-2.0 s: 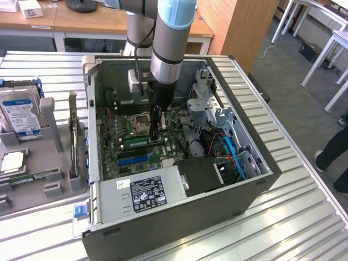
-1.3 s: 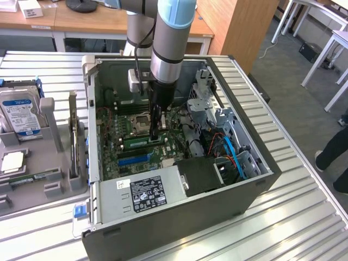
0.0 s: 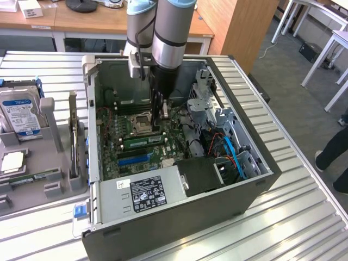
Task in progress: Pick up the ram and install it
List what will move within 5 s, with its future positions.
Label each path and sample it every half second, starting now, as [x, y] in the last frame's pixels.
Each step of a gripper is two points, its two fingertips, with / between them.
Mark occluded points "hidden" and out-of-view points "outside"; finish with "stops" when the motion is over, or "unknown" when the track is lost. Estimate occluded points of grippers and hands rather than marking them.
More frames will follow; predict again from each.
black gripper: [156, 131]/[155, 128] [156, 128]/[155, 125] [156, 127]/[156, 123] [156, 126]/[156, 123] [156, 126]/[156, 123] [156, 125]/[156, 123] [157, 125]/[156, 123] [161, 124]/[160, 123] [165, 124]/[164, 122] stops

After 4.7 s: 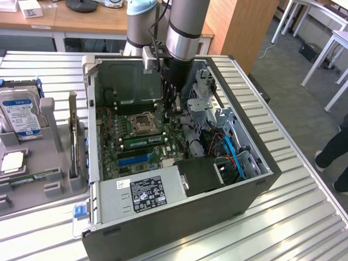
black gripper: [166, 123]/[166, 122] [166, 125]/[165, 124] [166, 127]/[165, 126] [165, 129]/[165, 127] [165, 130]/[165, 128] stops

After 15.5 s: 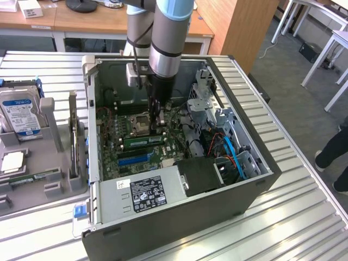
black gripper: [153, 134]/[152, 133] [148, 135]/[147, 134] [144, 136]/[143, 134] [141, 136]/[140, 134] [139, 136]/[139, 135] [139, 137]/[139, 135] stops

